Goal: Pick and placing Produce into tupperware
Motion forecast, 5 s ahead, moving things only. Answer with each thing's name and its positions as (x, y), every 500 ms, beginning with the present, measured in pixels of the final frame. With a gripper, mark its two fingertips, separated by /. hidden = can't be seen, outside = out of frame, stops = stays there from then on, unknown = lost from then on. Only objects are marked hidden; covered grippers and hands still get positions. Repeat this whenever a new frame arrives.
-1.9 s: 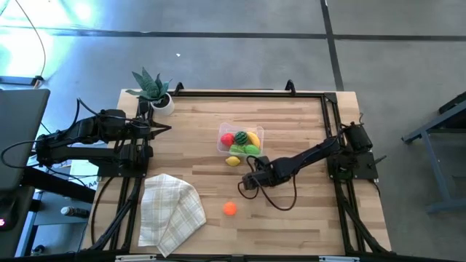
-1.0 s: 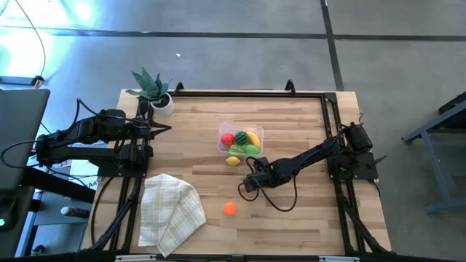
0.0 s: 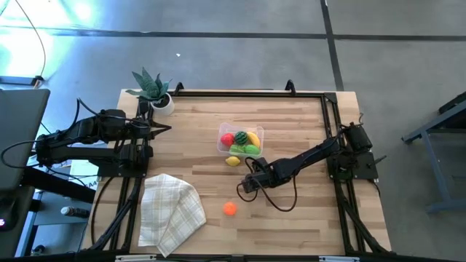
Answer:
robot's right gripper: (253, 183)/(258, 181) (251, 182)/(257, 181) (249, 180)/(254, 178) (247, 162)/(252, 160) (248, 134)/(253, 133) (245, 142)/(251, 141) (248, 143)/(253, 141) (248, 143)/(255, 140) (244, 141)/(252, 138) (236, 146)/(245, 141) (243, 192)/(251, 184)

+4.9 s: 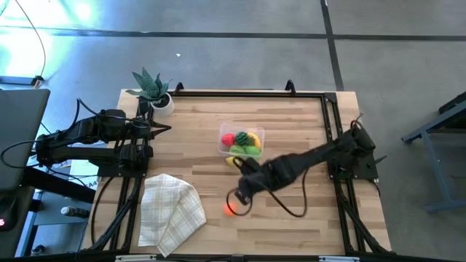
robot's right gripper: (243, 185)/(250, 178) (231, 208)/(238, 202) (227, 211)/(234, 205) (229, 211)/(237, 204) (225, 214)/(237, 204) (224, 216)/(235, 205) (224, 216)/(235, 205) (225, 215)/(235, 204) (227, 213)/(234, 205) (226, 213)/(234, 205) (225, 193)/(233, 185)

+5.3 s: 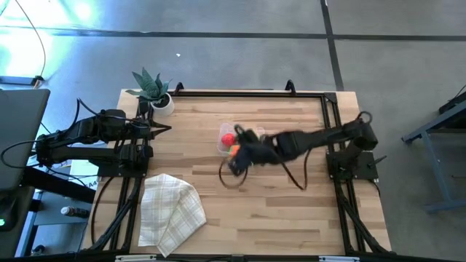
orange toy fruit: (236, 151) hidden hidden hidden hidden hidden hidden hidden hidden hidden (226, 146)
robot's right gripper: (234, 159)/(242, 152) (233, 134)/(242, 130) (229, 145)/(237, 141) (227, 147)/(236, 143) (228, 146)/(236, 142) (228, 147)/(238, 141) (227, 147)/(237, 141) (228, 140)/(238, 135) (230, 164)/(238, 153) (237, 175)/(242, 163) (234, 171)/(239, 159)

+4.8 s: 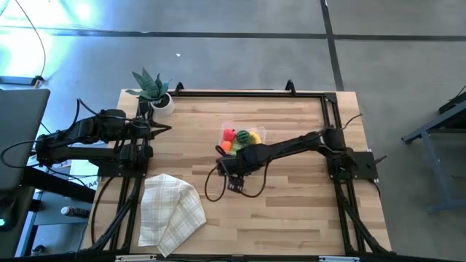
orange toy fruit: (226, 146) hidden hidden (227, 141) (227, 141) (227, 141) (229, 139) (231, 137) stops
red toy fruit: (229, 135) (230, 134) (231, 132) (231, 131) (231, 131) (231, 131) (233, 130) (237, 127) stops
robot's right gripper: (235, 177)/(239, 165) (234, 169)/(240, 158) (234, 168)/(240, 157) (232, 166)/(237, 155) (231, 167)/(236, 156) (230, 168)/(235, 157) (229, 169)/(235, 158) (230, 169)/(236, 159) (230, 168)/(236, 158) (231, 166)/(238, 156) (232, 164)/(238, 154)

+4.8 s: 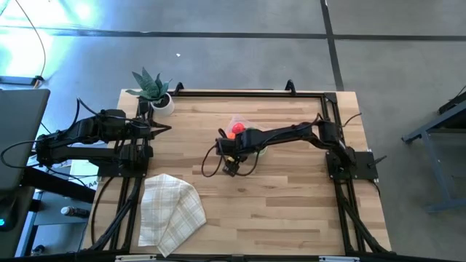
small dark green toy fruit: hidden hidden (257, 139) (255, 135) (253, 132) (252, 129) hidden hidden (251, 128) stops
red toy fruit: (238, 129) (238, 129) (238, 128) (236, 126) (234, 124) stops
striped toy watermelon: (250, 133) (250, 133) (250, 133) (248, 130) (246, 127) (245, 124) stops
yellow-orange toy mango: hidden hidden (262, 138) (260, 135) (258, 131) (257, 127) stops
ridged green toy produce: hidden hidden (241, 142) (240, 139) (238, 137) (238, 134) hidden hidden (237, 133) stops
robot's right gripper: (232, 165)/(238, 155) (234, 169)/(242, 159) (246, 173)/(255, 164) (250, 170)/(260, 163) (250, 158)/(260, 151) (249, 153)/(259, 145) (240, 156)/(250, 148) (242, 170)/(240, 157) (237, 166)/(234, 154) stops

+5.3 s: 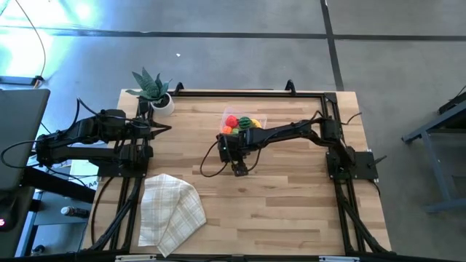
robot's right gripper: (232, 168)/(230, 156) (233, 167)/(230, 156) (234, 167)/(232, 155) (233, 165)/(232, 156) (233, 165)/(232, 156) (232, 164)/(231, 156) (227, 158)/(225, 149) (232, 126)/(234, 116) (237, 128)/(241, 121) (237, 129)/(240, 123) (236, 131)/(239, 124)

